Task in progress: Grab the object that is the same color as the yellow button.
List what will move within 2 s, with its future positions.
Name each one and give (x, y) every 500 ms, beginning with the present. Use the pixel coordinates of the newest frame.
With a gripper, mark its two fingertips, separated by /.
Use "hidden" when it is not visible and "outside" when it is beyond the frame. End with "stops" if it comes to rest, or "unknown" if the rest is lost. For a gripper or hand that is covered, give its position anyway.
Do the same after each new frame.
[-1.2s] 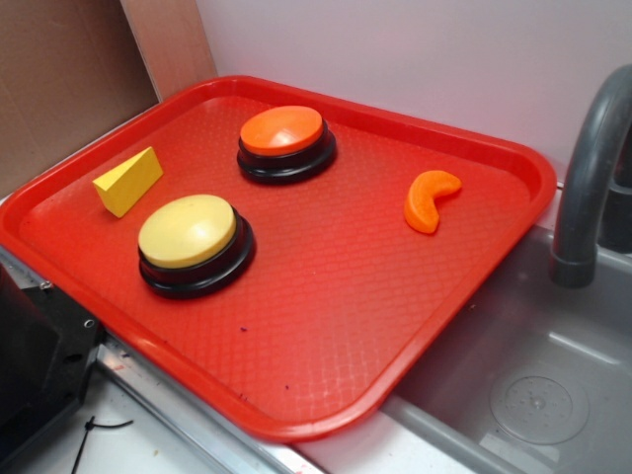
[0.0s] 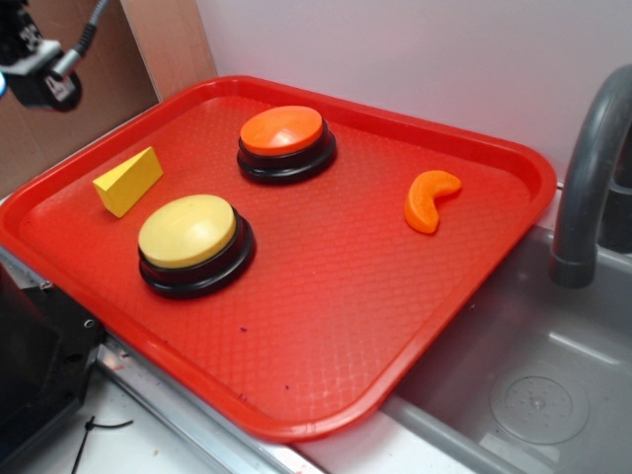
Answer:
yellow wedge block: (128, 182) (128, 182) (128, 182) (114, 175) (96, 126)
robot's right gripper: outside/(52, 109) (46, 148)/(108, 149) (86, 175)/(146, 180) (97, 198)/(143, 202) (73, 141)/(115, 144)

